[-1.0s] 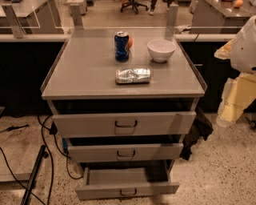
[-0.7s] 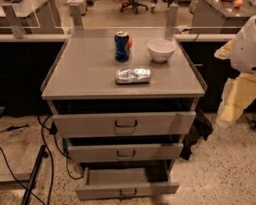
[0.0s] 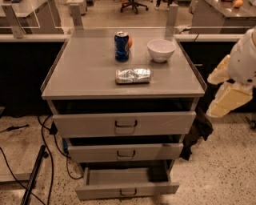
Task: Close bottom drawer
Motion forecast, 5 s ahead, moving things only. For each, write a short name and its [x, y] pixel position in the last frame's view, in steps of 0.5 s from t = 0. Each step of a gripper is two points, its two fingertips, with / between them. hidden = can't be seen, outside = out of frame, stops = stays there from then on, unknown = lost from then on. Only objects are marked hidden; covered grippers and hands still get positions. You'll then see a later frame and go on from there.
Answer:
robot gripper with yellow fingers: [208, 80]/[209, 115] [200, 116]/[200, 128] [195, 139]/[196, 143] [193, 154]/[193, 159] [190, 170]/[191, 174] [183, 188]/[184, 192] [177, 196]/[179, 200] [172, 200]/[174, 202] [167, 203]/[169, 203] [167, 203]/[169, 203] [165, 203]/[167, 203]

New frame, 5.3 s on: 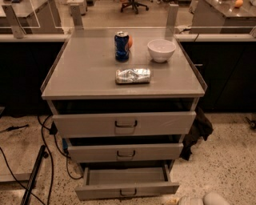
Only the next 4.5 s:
gray drawer with black handle: [127, 182] [127, 182] [127, 182] [127, 182] [127, 180] [127, 176] [127, 172] [127, 169] stops
robot gripper with yellow fingers: [164, 203]/[166, 203] [161, 201]/[162, 203] [157, 198]/[157, 201] [155, 194]/[155, 197] [153, 191]/[153, 193] [152, 186]/[151, 188] [149, 181]/[149, 183] [147, 178]/[147, 180] stops

